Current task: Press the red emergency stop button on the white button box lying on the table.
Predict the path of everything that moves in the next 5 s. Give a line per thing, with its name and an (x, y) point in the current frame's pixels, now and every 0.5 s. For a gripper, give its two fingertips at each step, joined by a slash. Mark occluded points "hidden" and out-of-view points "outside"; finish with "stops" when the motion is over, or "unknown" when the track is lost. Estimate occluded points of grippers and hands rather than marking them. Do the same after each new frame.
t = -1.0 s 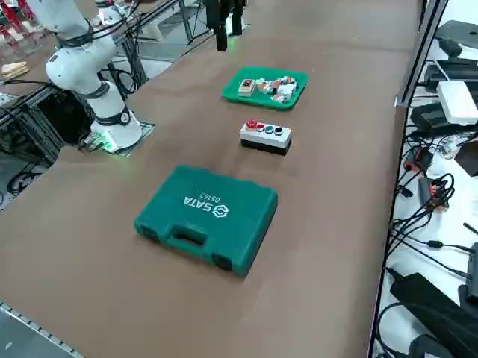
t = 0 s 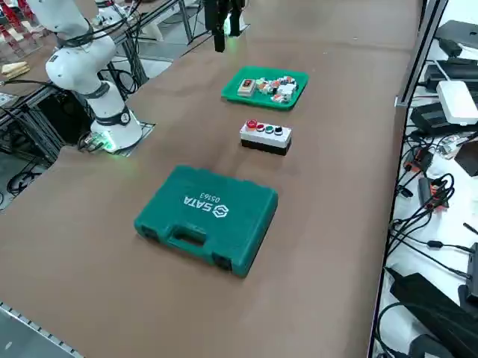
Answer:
gripper: (220, 51)/(236, 36) (216, 59)/(231, 44) (220, 63)/(228, 55) (223, 61)/(223, 61) (220, 66)/(220, 66) (235, 92)/(235, 91) (244, 107)/(244, 107) (254, 114)/(254, 114) (251, 121)/(251, 120) stops

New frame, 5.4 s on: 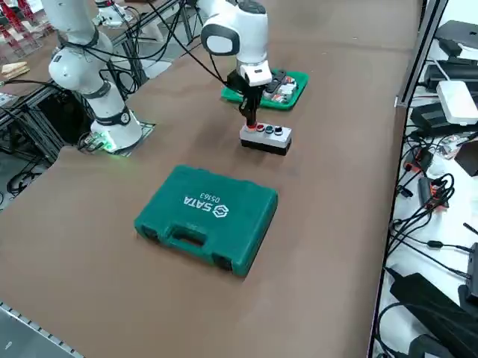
gripper: (251, 123)/(251, 123) (253, 124)/(253, 123) (253, 124)/(253, 123) (253, 125)/(253, 124) (253, 125)/(253, 124) (249, 123)/(250, 123) (249, 91)/(250, 89) (246, 63)/(257, 53) (231, 49)/(250, 34) (223, 56)/(240, 38) (213, 49)/(229, 33)

